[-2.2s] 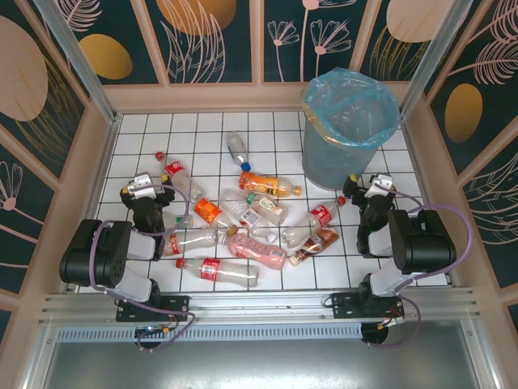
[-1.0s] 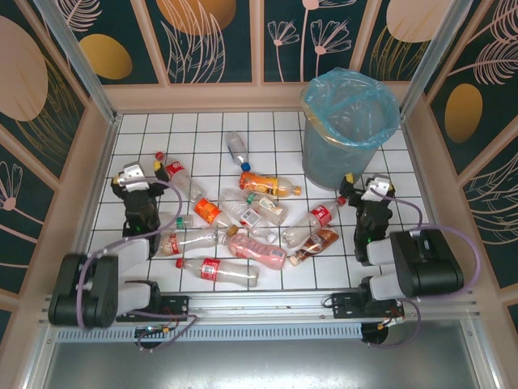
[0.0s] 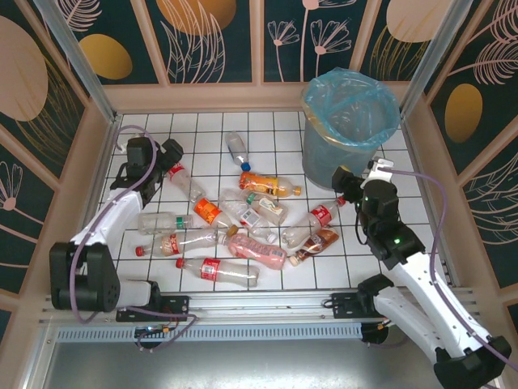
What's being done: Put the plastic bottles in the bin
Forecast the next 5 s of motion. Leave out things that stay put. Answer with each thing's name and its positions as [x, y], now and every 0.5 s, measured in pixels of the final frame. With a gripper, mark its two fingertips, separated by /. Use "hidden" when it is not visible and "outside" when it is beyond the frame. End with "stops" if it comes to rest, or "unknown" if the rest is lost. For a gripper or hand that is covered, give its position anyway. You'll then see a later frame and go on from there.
clear cola bottle with red label: [181, 178] [181, 178] [178, 179] [167, 133] [202, 116] [254, 117] [258, 127] [318, 75] [351, 99] [346, 114] [338, 126]
robot's left gripper: [154, 165]/[173, 147] [164, 180]/[181, 163] [176, 190]/[189, 179] [170, 163]/[180, 157] [207, 93]/[221, 99] [252, 118]/[261, 128] [254, 130]/[263, 140] [216, 105]/[247, 124] [191, 108]/[227, 115] stops
robot's right gripper: [343, 168]/[367, 174] [305, 159]/[331, 159] [293, 141]/[321, 137] [292, 137]/[319, 133] [293, 72]/[316, 67] [280, 75]/[292, 73] [268, 90]/[275, 89] [334, 32]/[344, 33] [368, 57]/[379, 59] [351, 89]/[360, 90] [332, 108]/[345, 108]

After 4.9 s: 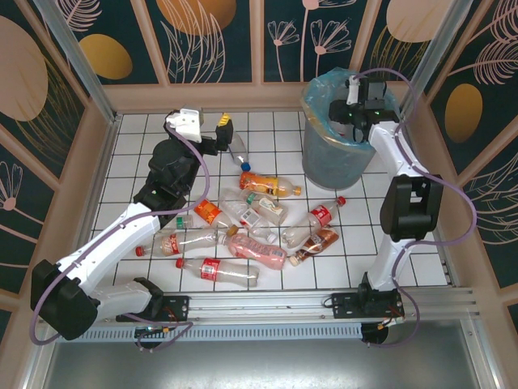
clear cola bottle with red label: [220, 271] [220, 271] [220, 271] [220, 271] [220, 271] [220, 271] [221, 271] [220, 253] [219, 222] [217, 191] [231, 127]
robot's left gripper: [188, 109]/[224, 114] [191, 109]/[226, 114] [180, 156]/[211, 154] [196, 224]/[216, 212] [203, 261]/[221, 240] [205, 281]/[225, 259] [214, 278]/[232, 254] [210, 283]/[228, 260] [218, 261]/[230, 246] [211, 221]/[223, 210] [223, 121]/[240, 127]
robot's right gripper: [334, 109]/[345, 109] [327, 97]/[346, 98] [335, 67]/[357, 69] [310, 95]/[332, 94] [309, 108]/[330, 108] [307, 120]/[327, 119] [308, 122]/[327, 122] [306, 126]/[325, 126] [310, 128]/[329, 128] [311, 126]/[330, 125] [297, 109]/[313, 103]

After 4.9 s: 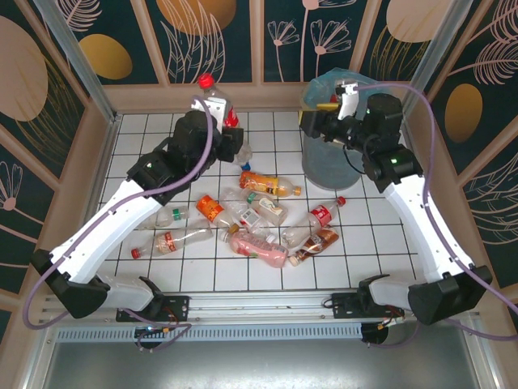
clear cola bottle with red label: [227, 123] [247, 143] [242, 152] [243, 148] [283, 99] [337, 102] [357, 116] [354, 126] [351, 135] [350, 137] hidden
robot's left gripper: [219, 127]/[236, 130] [241, 134]/[252, 146] [240, 145]/[250, 156] [238, 147]/[248, 158] [227, 125]/[256, 152] [235, 126]/[262, 154] [232, 134]/[260, 159] [232, 136]/[259, 160] [230, 139]/[258, 163] [230, 140]/[257, 164] [224, 140]/[253, 159]
robot's right gripper: [300, 112]/[317, 108] [265, 121]/[278, 108] [243, 122]/[253, 112] [242, 120]/[248, 114] [281, 70]/[290, 66] [378, 28]/[389, 28] [361, 88]/[369, 88] [360, 95]/[367, 96] [357, 106]/[364, 106] [351, 97]/[370, 99] [337, 87]/[360, 88]

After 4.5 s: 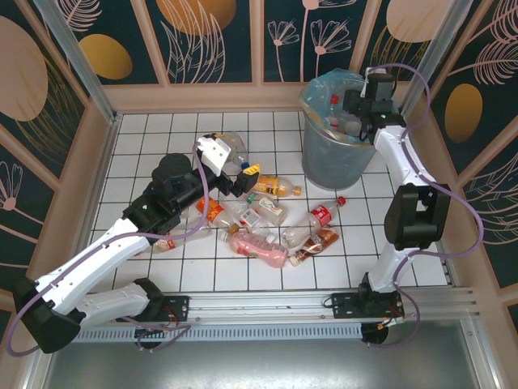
clear red-capped bottle with red and cream label: [174, 241] [174, 241] [174, 241] [174, 241] [174, 241] [174, 241] [173, 242] [167, 243] [140, 222] [100, 121] [197, 128]
robot's left gripper: [230, 140]/[257, 164] [224, 140]/[253, 159] [205, 152]/[237, 159] [191, 214]/[215, 200] [191, 229]/[193, 201] [199, 234]/[204, 207] [194, 238]/[198, 214] [190, 245]/[194, 225] [166, 225]/[169, 208] [139, 142]/[155, 131] [208, 138]/[227, 144]
robot's right gripper: [351, 96]/[370, 98] [337, 86]/[360, 88] [304, 89]/[331, 84] [290, 116]/[316, 109] [296, 127]/[322, 121] [302, 129]/[330, 123] [308, 130]/[335, 125] [306, 130]/[334, 125] [305, 130]/[332, 125] [295, 123]/[322, 116] [284, 121]/[306, 111]

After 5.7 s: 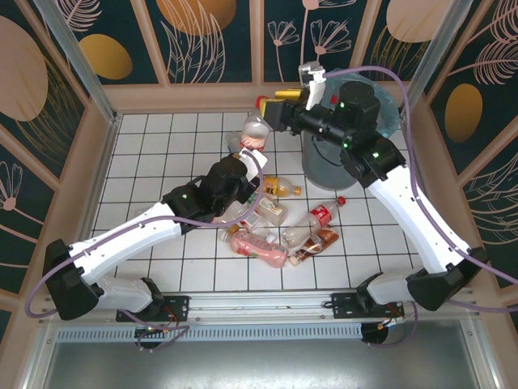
clear red-capped bottle with red and cream label: [253, 140] [281, 121] [309, 102] [338, 83] [339, 111] [338, 129] [333, 134] stops
robot's left gripper: [241, 160]/[256, 172] [247, 163]/[260, 177] [236, 148]/[264, 170] [220, 138]/[255, 157] [204, 148]/[240, 161] [205, 153]/[240, 165] [205, 154]/[241, 165] [205, 155]/[240, 166] [221, 165]/[255, 165] [242, 225]/[261, 206] [254, 245]/[272, 223]
robot's right gripper: [262, 103]/[276, 96] [262, 111]/[267, 109] [282, 89]/[290, 87] [340, 35]/[353, 34] [344, 72]/[354, 72] [341, 100]/[350, 100] [329, 108]/[343, 108] [328, 102]/[342, 102] [331, 75]/[349, 75] [329, 95]/[348, 95] [337, 107]/[356, 106]

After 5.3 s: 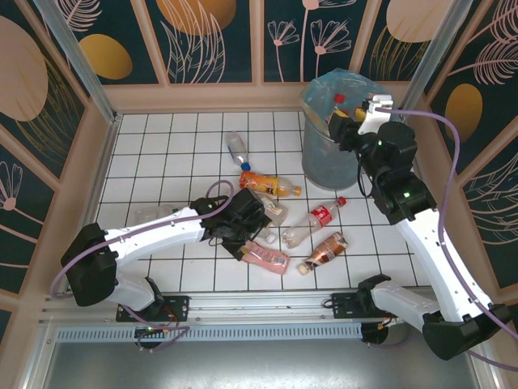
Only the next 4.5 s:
pink bottle with white cap: [259, 255] [258, 257] [258, 260] [258, 260] [255, 258] [245, 255] [237, 253] [235, 252] [222, 240] [180, 191]
robot's left gripper: [248, 250]/[266, 227] [261, 272]/[282, 251] [258, 275]/[278, 254] [268, 277]/[285, 257] [265, 276]/[283, 255] [246, 271]/[264, 256] [235, 267]/[256, 252] [241, 267]/[260, 256] [232, 260]/[247, 250] [194, 194]/[211, 185]
robot's right gripper: [337, 112]/[356, 112] [328, 123]/[346, 122] [324, 137]/[341, 136] [323, 140]/[340, 139] [322, 141]/[338, 140] [320, 141]/[337, 140] [317, 141]/[333, 140] [317, 141]/[333, 140] [316, 140]/[332, 139] [309, 128]/[325, 127]

